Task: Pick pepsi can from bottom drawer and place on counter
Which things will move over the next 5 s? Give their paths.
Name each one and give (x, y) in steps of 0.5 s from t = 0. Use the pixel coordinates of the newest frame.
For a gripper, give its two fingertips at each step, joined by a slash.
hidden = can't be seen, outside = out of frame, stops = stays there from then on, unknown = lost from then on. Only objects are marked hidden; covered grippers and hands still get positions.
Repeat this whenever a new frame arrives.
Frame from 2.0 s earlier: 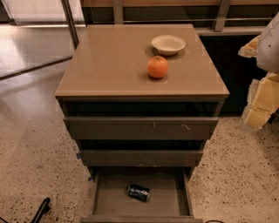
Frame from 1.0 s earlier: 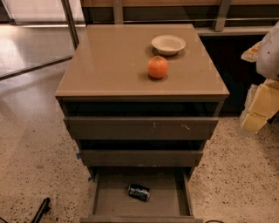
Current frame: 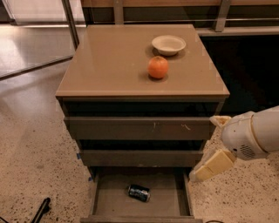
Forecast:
robot gripper: (192, 178)/(211, 119) (171, 168)/(191, 117) (164, 165)/(183, 116) (159, 177)/(184, 126) (155, 195)/(183, 145) (153, 205)/(181, 159) (151, 208)/(177, 165) (149, 212)/(177, 170) (144, 216)/(172, 178) (141, 216)/(167, 181) (140, 218)/(168, 183)

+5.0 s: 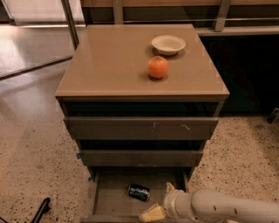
robot gripper: (140, 218)/(168, 183) (141, 217)/(168, 185) (141, 215)/(167, 186) (138, 210)/(163, 184) (136, 212)/(160, 185) (134, 211)/(156, 184) (132, 207)/(152, 180) (130, 206)/(151, 180) (129, 208)/(151, 182) (131, 209)/(151, 182) (132, 210)/(151, 182)

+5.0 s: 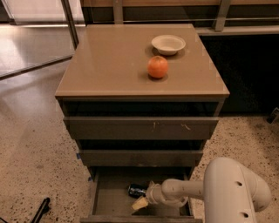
blue pepsi can: (139, 193) (139, 193) (139, 193) (139, 192) (139, 191) (139, 189) (139, 188) (133, 191) (130, 193) (137, 187) (143, 186)
robot gripper: (132, 210)/(151, 182) (133, 207)/(152, 183) (132, 205)/(152, 183) (131, 204)/(151, 184) (134, 198)/(146, 186) (136, 196)/(146, 186) (137, 195)/(146, 186) (132, 199)/(140, 188) (130, 200)/(137, 190) (137, 194)/(144, 184) (143, 194)/(150, 184)

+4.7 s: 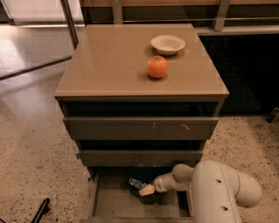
blue pepsi can: (139, 186) (145, 187) (149, 187) (150, 186) (148, 185) (151, 186) (152, 185) (153, 183) (153, 178) (151, 169) (143, 156)
robot gripper: (139, 193)/(146, 183) (145, 195)/(153, 185) (148, 196)/(156, 186) (148, 195)/(157, 185) (147, 194)/(156, 185) (149, 198)/(161, 187) (150, 198)/(164, 184) (151, 196)/(165, 181) (151, 192)/(165, 176) (149, 184)/(163, 166) (142, 172)/(156, 152)

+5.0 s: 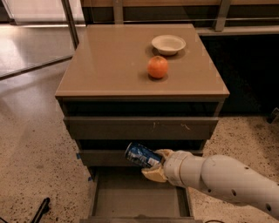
blue pepsi can: (143, 156) (140, 150) (136, 145) (131, 134) (123, 113) (114, 97) (105, 81) (96, 68) (95, 69) (97, 71) (98, 71)
robot gripper: (142, 172)/(156, 152) (139, 166)/(153, 145) (135, 160)/(149, 139) (130, 149)/(145, 128) (124, 128)/(138, 105) (116, 111)/(130, 89) (107, 95)/(121, 74) (99, 82)/(112, 62) (97, 82)/(110, 63) (97, 84)/(111, 66) (98, 83)/(111, 66)

